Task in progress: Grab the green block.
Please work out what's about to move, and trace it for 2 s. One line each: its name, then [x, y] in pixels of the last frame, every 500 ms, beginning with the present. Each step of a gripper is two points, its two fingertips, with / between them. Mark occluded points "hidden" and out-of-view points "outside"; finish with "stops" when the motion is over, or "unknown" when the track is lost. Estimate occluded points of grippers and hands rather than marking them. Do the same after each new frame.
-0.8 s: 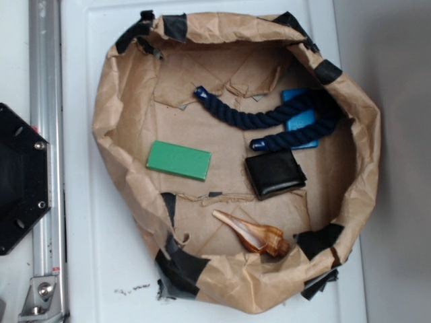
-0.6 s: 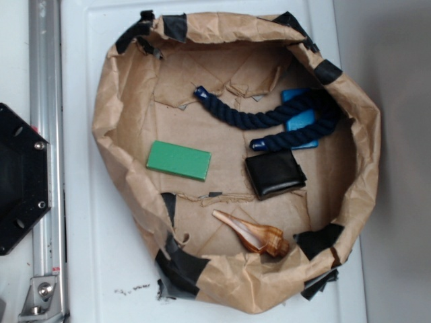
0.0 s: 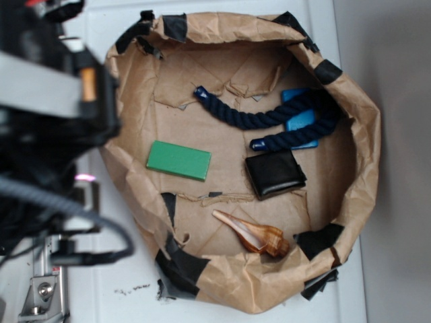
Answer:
robot gripper: [51, 192]/[57, 101] [161, 165]/[169, 98] [184, 181]/[188, 117] [190, 187]/[192, 129] [187, 175]/[191, 143]

